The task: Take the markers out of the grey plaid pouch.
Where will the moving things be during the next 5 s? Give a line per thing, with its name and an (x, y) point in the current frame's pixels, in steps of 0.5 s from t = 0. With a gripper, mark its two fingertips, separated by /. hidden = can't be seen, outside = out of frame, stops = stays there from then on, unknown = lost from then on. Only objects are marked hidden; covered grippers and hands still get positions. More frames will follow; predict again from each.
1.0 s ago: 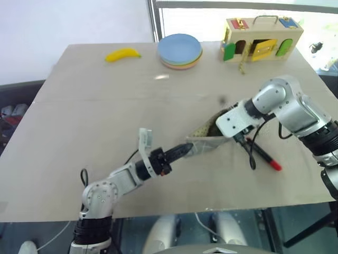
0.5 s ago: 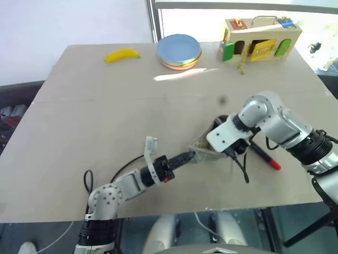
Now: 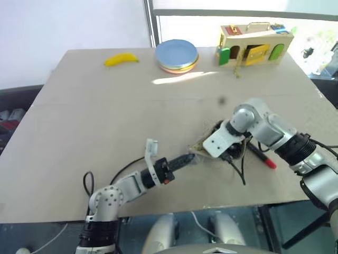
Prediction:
grey plaid pouch: (218, 144) (215, 144) (214, 138) (212, 131) (217, 138) (218, 145) (217, 152) (217, 153) (217, 150) stops
green highlighter marker: hidden hidden hidden (214, 131) hidden hidden hidden hidden (224, 149) (228, 145) (224, 141)
left gripper: (195, 155)/(194, 157) (194, 156)/(193, 158) (191, 150)/(190, 152) (187, 145)/(186, 147) (196, 144)/(195, 147) (198, 150)/(196, 152) (198, 157)/(196, 159) (197, 159)/(196, 161) (195, 158)/(194, 160) stops
right gripper: (210, 141)/(218, 151) (210, 141)/(215, 149) (218, 132)/(222, 140) (226, 123)/(228, 130) (218, 128)/(222, 138) (219, 140)/(224, 148) (214, 147)/(221, 156) (214, 148)/(221, 158) (222, 145)/(227, 153) (234, 139)/(238, 146) (237, 130)/(241, 137)

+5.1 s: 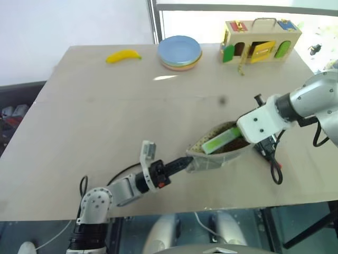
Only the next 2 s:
grey plaid pouch: (219, 148) (213, 142) (195, 127) (173, 109) (158, 97)
green highlighter marker: (223, 140) (236, 123) (255, 115) (269, 129) (269, 136)
left gripper: (193, 158)/(192, 160) (187, 149)/(187, 151) (169, 133)/(168, 135) (150, 120)/(149, 122) (138, 111)/(137, 113)
right gripper: (237, 129)/(241, 135) (249, 115)/(251, 124) (267, 116)/(265, 127) (283, 132)/(276, 144) (289, 134)/(277, 151)

